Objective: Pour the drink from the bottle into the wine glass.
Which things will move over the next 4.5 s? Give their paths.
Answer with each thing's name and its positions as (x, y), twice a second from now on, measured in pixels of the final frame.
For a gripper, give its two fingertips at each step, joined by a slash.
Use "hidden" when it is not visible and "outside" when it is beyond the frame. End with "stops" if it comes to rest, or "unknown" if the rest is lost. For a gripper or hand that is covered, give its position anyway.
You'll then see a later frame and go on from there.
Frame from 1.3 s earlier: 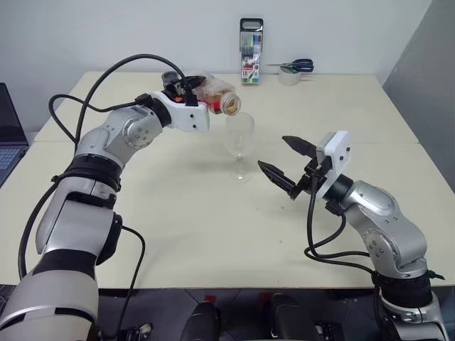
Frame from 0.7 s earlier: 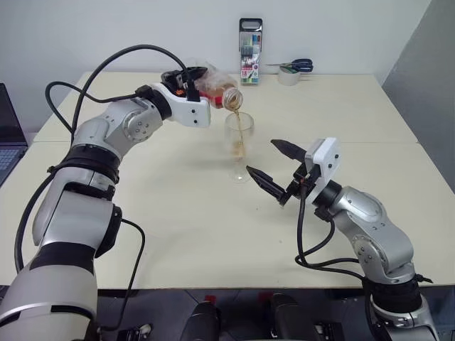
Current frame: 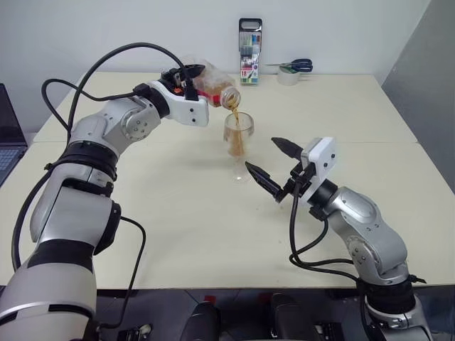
clear plastic drink bottle with red stripe: (210, 82) (210, 80) (208, 79) (209, 76) (210, 77) (206, 84) (174, 104) (144, 138) (130, 151) (131, 151)
left gripper: (205, 66)/(201, 92) (205, 64)/(201, 89) (203, 62)/(200, 88) (204, 59)/(200, 86) (205, 60)/(201, 86) (198, 73)/(201, 95) (156, 99)/(181, 114) (129, 140)/(155, 145) (114, 162)/(149, 163) (113, 171)/(154, 173)
right gripper: (245, 162)/(271, 139) (239, 165)/(266, 141) (238, 165)/(264, 141) (236, 165)/(263, 142) (235, 164)/(262, 142) (235, 164)/(262, 140) (223, 173)/(247, 145) (208, 187)/(226, 155) (210, 195)/(227, 164) (229, 200)/(249, 175)

